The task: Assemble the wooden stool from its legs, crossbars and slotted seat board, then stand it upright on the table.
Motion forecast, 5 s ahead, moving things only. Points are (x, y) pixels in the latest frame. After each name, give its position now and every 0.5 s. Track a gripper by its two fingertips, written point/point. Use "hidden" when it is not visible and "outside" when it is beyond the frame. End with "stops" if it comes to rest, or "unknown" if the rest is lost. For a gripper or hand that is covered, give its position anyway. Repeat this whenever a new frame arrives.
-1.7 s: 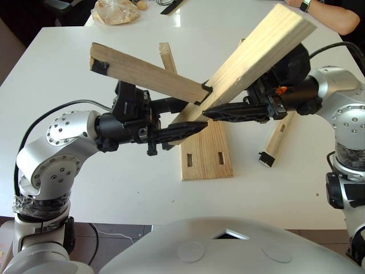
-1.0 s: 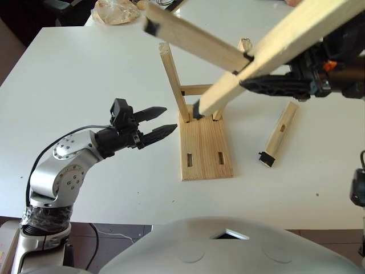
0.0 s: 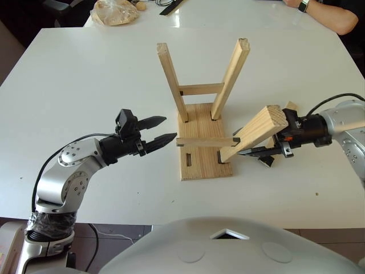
wooden stool seat with two legs and crossbar: (203, 114) (200, 110) (200, 106) stops
wooden leg with crossbar: (242, 134) (235, 135) (229, 133) stops
slotted wooden leg: (279, 134) (279, 134) (279, 134) (280, 134) (279, 134) (279, 134) (282, 136) (281, 137) (281, 138) (283, 94) (273, 49)
left gripper: (167, 118)/(177, 134) (166, 120)/(176, 135) (160, 124)/(171, 137) (157, 125)/(168, 138) (157, 125)/(169, 138) (156, 128)/(169, 140) (153, 128)/(166, 138) (139, 117)/(154, 125) (124, 106)/(142, 112) (129, 40)/(153, 52) (166, 20)/(190, 37)
right gripper: (234, 134)/(236, 153) (228, 133)/(231, 151) (223, 131)/(225, 148) (237, 131)/(234, 150) (261, 133)/(254, 150) (281, 137)/(274, 153) (296, 124)/(285, 141) (294, 129)/(284, 144) (293, 135)/(284, 147) (295, 104)/(285, 116) (286, 67)/(277, 82)

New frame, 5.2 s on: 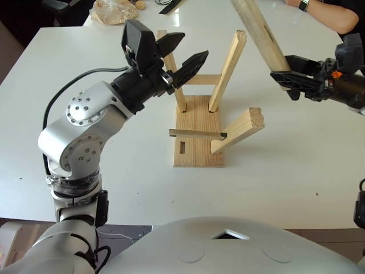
wooden leg with crossbar: (227, 131) (227, 131) (227, 131) (227, 131) (227, 131) (227, 131) (227, 131) (227, 131) (229, 130) (232, 129) (236, 127)
slotted wooden leg: (265, 38) (232, 33) (244, 33) (248, 30) (225, 39) (206, 45) (205, 44) (157, 18) (147, 43) (150, 82) (152, 120)
left gripper: (185, 34)/(208, 51) (159, 45)/(184, 58) (173, 41)/(197, 57) (216, 22)/(238, 57) (225, 24)/(241, 55) (232, 26)/(243, 53) (229, 26)/(239, 52) (148, 5)/(169, 10) (139, 31)/(157, 36) (151, 70)/(163, 82) (164, 110)/(170, 127)
right gripper: (279, 57)/(270, 74) (245, 46)/(238, 66) (258, 47)/(250, 66) (259, 40)/(253, 66) (253, 55)/(249, 83) (248, 66)/(246, 95) (245, 62)/(246, 93) (269, 41)/(267, 65) (276, 43)/(273, 64) (277, 51)/(273, 71) (279, 59)/(273, 79)

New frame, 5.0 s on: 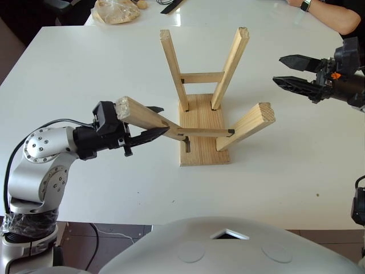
wooden stool seat with two legs and crossbar: (204, 102) (200, 101) (196, 100) (193, 99) (192, 98) (194, 97) (197, 96) (197, 96) (198, 96) (197, 94) (194, 91)
wooden leg with crossbar: (236, 127) (229, 127) (223, 126) (216, 125) (214, 125) (221, 122) (234, 117) (236, 116) (236, 116) (233, 114) (225, 112)
slotted wooden leg: (152, 120) (150, 121) (147, 121) (144, 120) (127, 117) (124, 116) (135, 113) (149, 114) (157, 123) (159, 125) (156, 114)
left gripper: (164, 110)/(170, 127) (162, 111)/(167, 129) (161, 113)/(164, 131) (158, 112)/(160, 131) (141, 109)/(145, 127) (138, 108)/(143, 125) (149, 104)/(155, 123) (162, 105)/(167, 123) (169, 113)/(174, 131) (171, 116)/(175, 134) (168, 107)/(172, 124)
right gripper: (279, 59)/(273, 79) (277, 65)/(270, 84) (275, 71)/(267, 90) (273, 76)/(265, 95) (272, 79)/(264, 97) (271, 81)/(264, 100) (270, 82)/(263, 102) (269, 83)/(262, 104) (268, 83)/(262, 104) (267, 84)/(260, 104) (265, 86)/(257, 104)

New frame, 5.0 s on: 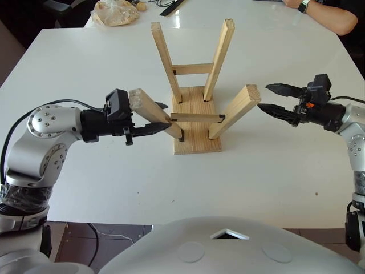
wooden stool seat with two legs and crossbar: (194, 91) (194, 91) (194, 92) (190, 97) (189, 98) (198, 86) (201, 79) (199, 80) (198, 80) (200, 79) (200, 77)
wooden leg with crossbar: (225, 112) (225, 112) (224, 114) (221, 120) (222, 122) (234, 104) (238, 94) (237, 93) (235, 94) (238, 93) (238, 93)
slotted wooden leg: (156, 114) (154, 112) (156, 118) (153, 125) (156, 125) (176, 111) (184, 104) (183, 103) stops
left gripper: (168, 107)/(172, 124) (167, 104)/(170, 120) (169, 110)/(171, 128) (167, 118)/(169, 135) (169, 119)/(171, 136) (186, 104)/(190, 120) (192, 96)/(198, 111) (191, 95)/(196, 110) stops
right gripper: (265, 86)/(257, 104) (264, 89)/(256, 107) (263, 92)/(255, 110) (263, 92)/(255, 111) (263, 91)/(255, 110) (234, 31)/(216, 50) (207, 29)/(188, 45) (196, 62)/(180, 76) (199, 75)/(184, 90) (308, 7)/(281, 8) (268, 41)/(246, 48)

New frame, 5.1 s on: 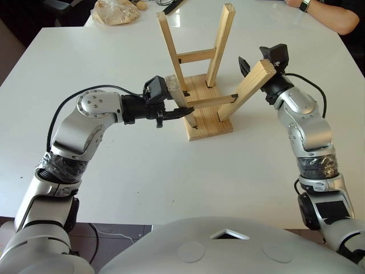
wooden stool seat with two legs and crossbar: (200, 77) (204, 77) (203, 76) (208, 76) (208, 74) (208, 74) (206, 76) (207, 75) (202, 72) (201, 69) (198, 68)
wooden leg with crossbar: (238, 94) (243, 93) (243, 91) (249, 91) (249, 88) (249, 88) (246, 88) (248, 88) (241, 85) (240, 82) (236, 81)
slotted wooden leg: (181, 101) (188, 102) (188, 101) (194, 101) (196, 99) (196, 98) (195, 99) (196, 98) (191, 96) (192, 94) (189, 92)
left gripper: (190, 94)/(194, 108) (196, 95)/(202, 110) (196, 94)/(201, 109) (202, 94)/(207, 110) (204, 92)/(208, 107) (204, 91)/(209, 106) (203, 92)/(208, 107) (204, 92)/(209, 106) (198, 89)/(204, 104) (199, 87)/(205, 101) (195, 85)/(202, 100)
right gripper: (260, 47)/(239, 56) (293, 62)/(271, 70) (276, 55)/(253, 61) (286, 51)/(264, 63) (233, 17)/(207, 38) (222, 5)/(195, 26) (220, 58)/(200, 74) outside (277, 40)/(254, 47) (308, 38)/(284, 45) (297, 48)/(273, 56)

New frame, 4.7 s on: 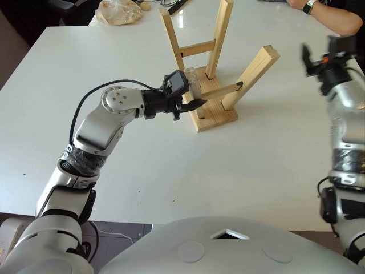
wooden stool seat with two legs and crossbar: (202, 68) (194, 67) (191, 74) (184, 100) (181, 106) (181, 106) (184, 102) (191, 96) (199, 87) (214, 53) (214, 53)
wooden leg with crossbar: (242, 82) (233, 80) (236, 83) (236, 86) (236, 87) (236, 87) (241, 87) (244, 87) (251, 86) (221, 77) (207, 71)
slotted wooden leg: (195, 93) (185, 92) (190, 97) (228, 123) (235, 129) (235, 130) (235, 128) (225, 123) (221, 112) (176, 55) (168, 53)
left gripper: (201, 86)/(207, 100) (192, 85)/(198, 100) (197, 100)/(208, 118) (203, 123)/(214, 145) (184, 137)/(195, 163) (153, 135)/(167, 154) (155, 118)/(172, 134) (141, 108)/(161, 121) (135, 103)/(153, 116) (130, 101)/(147, 116) (132, 91)/(151, 105)
right gripper: (329, 37)/(303, 44) (275, 55)/(253, 64) (260, 66)/(241, 79) (254, 72)/(240, 88) (286, 57)/(265, 69) (282, 12)/(276, 24) (186, 60)/(185, 93) (242, 37)/(229, 62) (295, 15)/(273, 39) (271, 28)/(252, 46) (263, 33)/(244, 48)

